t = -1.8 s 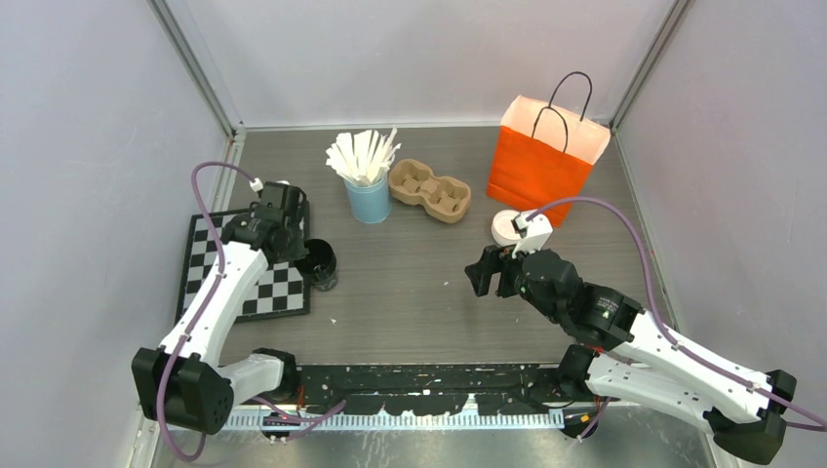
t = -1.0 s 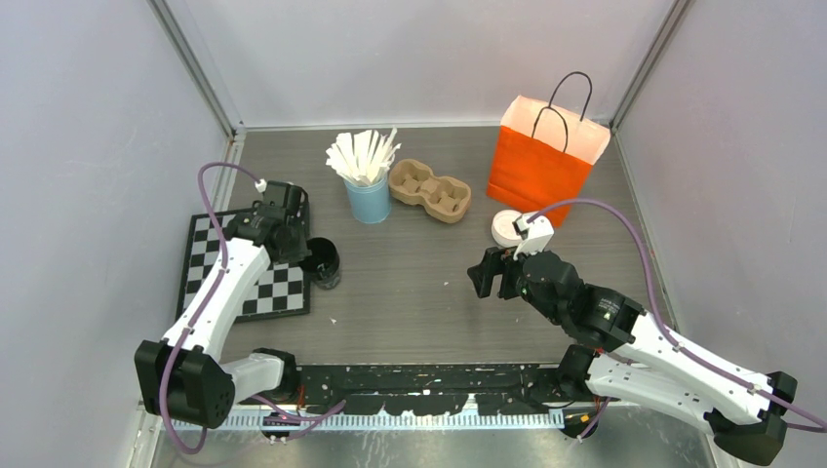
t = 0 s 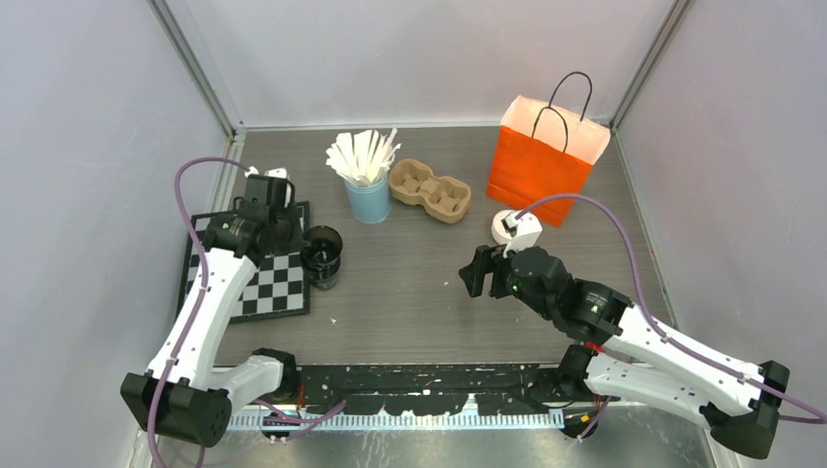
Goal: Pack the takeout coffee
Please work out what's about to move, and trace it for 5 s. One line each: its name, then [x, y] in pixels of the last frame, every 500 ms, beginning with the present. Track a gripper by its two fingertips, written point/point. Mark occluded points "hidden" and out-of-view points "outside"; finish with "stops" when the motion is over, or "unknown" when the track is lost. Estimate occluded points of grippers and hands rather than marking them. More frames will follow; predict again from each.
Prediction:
dark coffee cup: [322, 249] [328, 234] [373, 254] [416, 281] [438, 290] [448, 297] stops
robot's left gripper: [299, 244]/[300, 244] [305, 231]/[306, 231] [349, 250]/[349, 250] [400, 269]/[401, 269] [411, 278]/[417, 278] [376, 261]/[409, 269] [338, 283]/[371, 300] stops
robot's right gripper: [461, 271]/[492, 264] [445, 261]/[475, 255] [453, 257]/[481, 253] [485, 254]/[515, 253] [490, 258]/[520, 257] [507, 237]/[521, 237] [493, 229]/[502, 228] [491, 225]/[498, 224] [495, 226]/[498, 225] stops

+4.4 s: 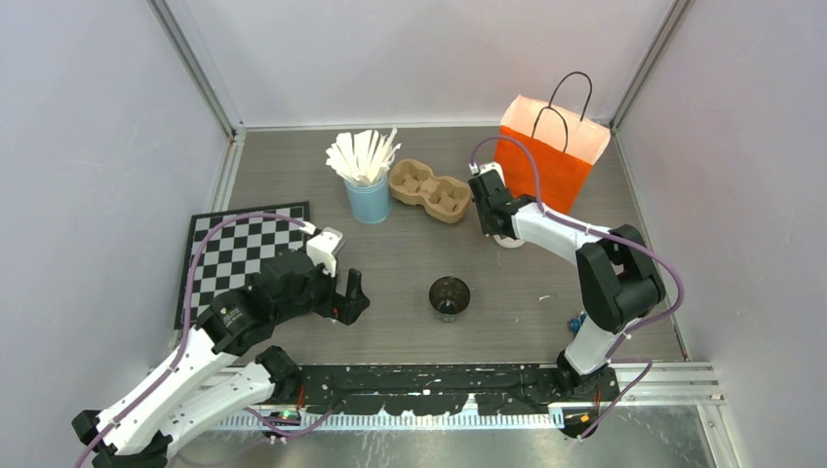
white cup lid: [509, 226] [509, 227] [509, 229] [494, 230] [434, 286] [420, 307] [422, 313] [429, 309] [434, 288] [440, 274] [444, 277]
robot's left gripper: [336, 284]/[369, 300] [333, 284]/[367, 300] [326, 283]/[362, 298] [335, 277]/[362, 299] [382, 271]/[388, 319] [405, 278]/[399, 325] [412, 290]/[408, 314] [414, 302]/[412, 312] [415, 288]/[416, 297] [430, 269]/[435, 272] [429, 277]/[434, 278]
robot's right gripper: [497, 225]/[497, 225] [499, 223]/[499, 223] [502, 220]/[502, 220] [481, 222]/[481, 222] [424, 285]/[424, 285] [414, 308]/[415, 308] [419, 314]/[419, 314] [424, 311]/[425, 311] [460, 274]/[474, 263] [477, 269]/[500, 264] [460, 278]/[480, 273]

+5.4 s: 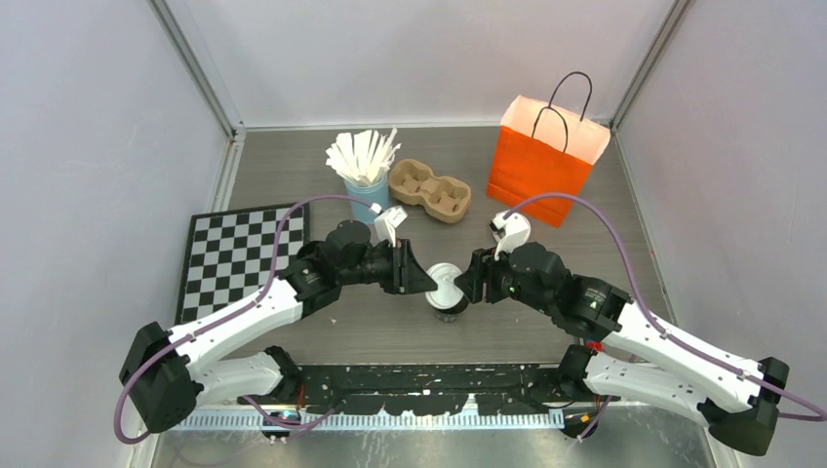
robot's left gripper: [431, 284]/[436, 285] [432, 286]/[436, 287] [432, 287]/[436, 288] [433, 291]/[437, 292] [434, 294]/[437, 295] [432, 294]/[438, 296] [415, 286]/[436, 294] [404, 282]/[432, 293] [406, 286]/[431, 295] [415, 286]/[437, 291] [419, 287]/[436, 290]
robot's right gripper: [456, 280]/[475, 273] [459, 281]/[470, 276] [457, 287]/[468, 281] [457, 283]/[466, 278] [451, 288]/[463, 281] [457, 288]/[461, 285] [467, 281]/[472, 279] [471, 279]/[476, 278] [468, 288]/[473, 287] stops

